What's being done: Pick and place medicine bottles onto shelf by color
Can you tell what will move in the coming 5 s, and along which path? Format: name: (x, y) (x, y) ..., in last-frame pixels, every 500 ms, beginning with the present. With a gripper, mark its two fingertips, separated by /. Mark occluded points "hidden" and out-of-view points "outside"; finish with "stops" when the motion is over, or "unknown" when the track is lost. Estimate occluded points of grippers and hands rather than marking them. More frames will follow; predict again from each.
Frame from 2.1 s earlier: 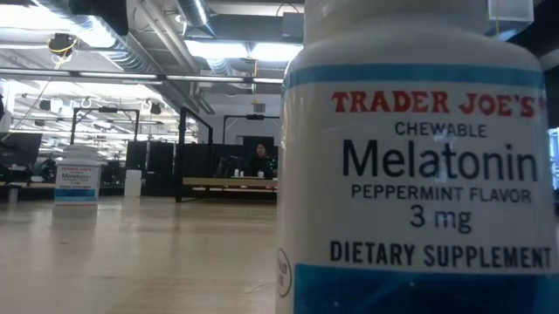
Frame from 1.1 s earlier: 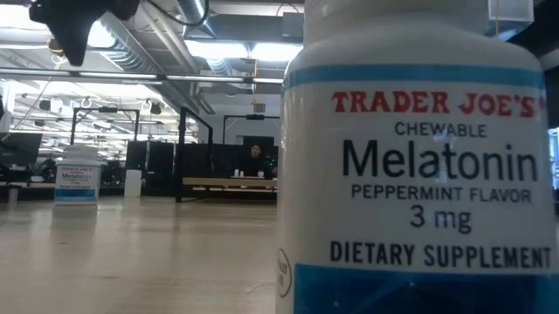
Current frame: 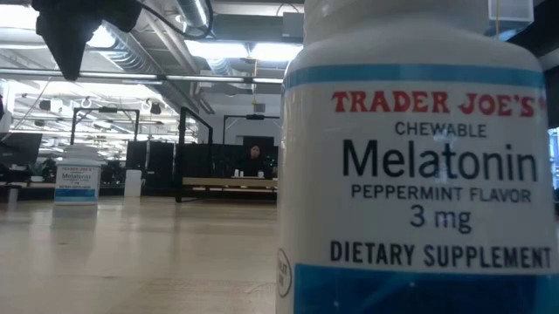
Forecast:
white melatonin bottle with blue label: (77, 175) (77, 175) (77, 175) (77, 175) (77, 175) (77, 171) (103, 153) (168, 113) (232, 73) (243, 87) (240, 115)
robot's left gripper: (72, 78)/(74, 76) (73, 95)/(74, 91) (74, 134)/(73, 133) (78, 152)/(79, 153) (82, 156)/(81, 158) (83, 156)/(83, 157) (99, 125)/(99, 122) (180, 44)/(181, 37) (237, 44)/(239, 39) (246, 93)/(249, 90) (243, 124)/(245, 122)
robot's right gripper: (336, 9)/(317, 30) (336, 9)/(317, 30) (335, 9)/(316, 29) (335, 8)/(316, 29) (335, 8)/(316, 29) (335, 8)/(316, 29) (335, 8)/(316, 29) (335, 8)/(316, 29) (335, 8)/(316, 29) (332, 6)/(314, 27) (305, 28)/(302, 42)

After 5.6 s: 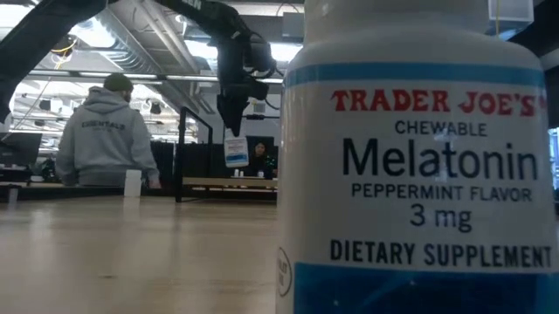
white melatonin bottle with blue label: (236, 148) (234, 151) (232, 155) (231, 157) (233, 156) (233, 156) (233, 156) (233, 156) (231, 158) stops
robot's left gripper: (234, 136)/(237, 136) (232, 144)/(235, 144) (231, 145)/(233, 145) (232, 145)/(234, 145) (233, 144)/(235, 145) (234, 144)/(235, 145) (234, 144)/(235, 145) (234, 144)/(235, 145) (230, 148)/(231, 149) stops

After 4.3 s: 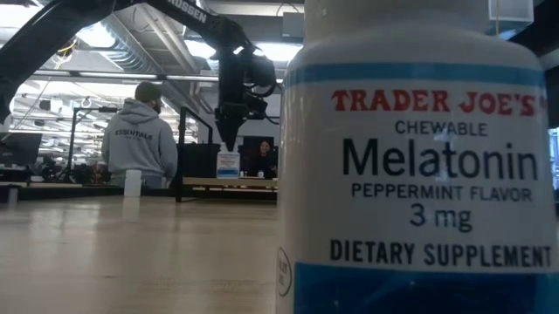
robot's left gripper: (229, 150)/(231, 151) (233, 150)/(234, 150) (230, 149)/(233, 151) (230, 142)/(233, 143) (236, 112)/(238, 112) (229, 68)/(235, 60) (219, 12)/outside outside outside outside outside
robot's right gripper: (306, 51)/(313, 59) (306, 51)/(313, 59) (306, 51)/(313, 59) (306, 51)/(313, 59) (306, 51)/(313, 59) (306, 51)/(313, 59) (306, 51)/(313, 59) (304, 47)/(311, 58) outside outside outside

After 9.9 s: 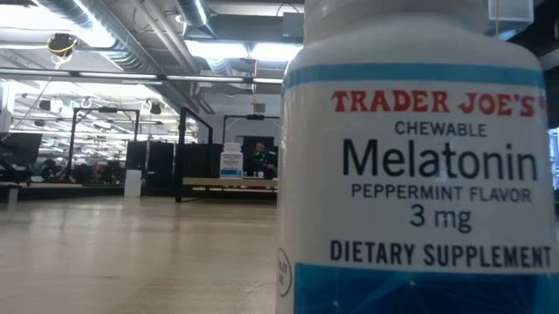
green bottle: hidden hidden hidden hidden hidden hidden (282, 145) (284, 149) (287, 156) hidden hidden
robot's left gripper: outside outside outside outside outside outside (213, 28)/(229, 9) stops
robot's right gripper: outside outside outside outside/(408, 19) (322, 45)/(316, 61) (297, 72)/(297, 80) (285, 115)/(287, 119) (279, 132)/(282, 134) (289, 143)/(291, 145) (315, 128)/(316, 130) (338, 144)/(338, 146)

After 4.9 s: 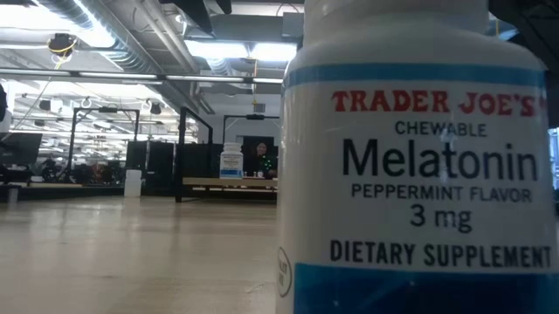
robot's left gripper: (213, 30)/(229, 12) (213, 30)/(229, 12) (213, 30)/(229, 12) (213, 30)/(228, 12) (185, 11)/outside outside outside outside outside outside outside
robot's right gripper: (338, 141)/(337, 144) (339, 147)/(339, 150) (336, 147)/(336, 150) (320, 121)/(320, 125) (332, 47)/(322, 63) outside/(339, 7) outside outside outside (409, 1)/(305, 40) (405, 72)/(291, 95)

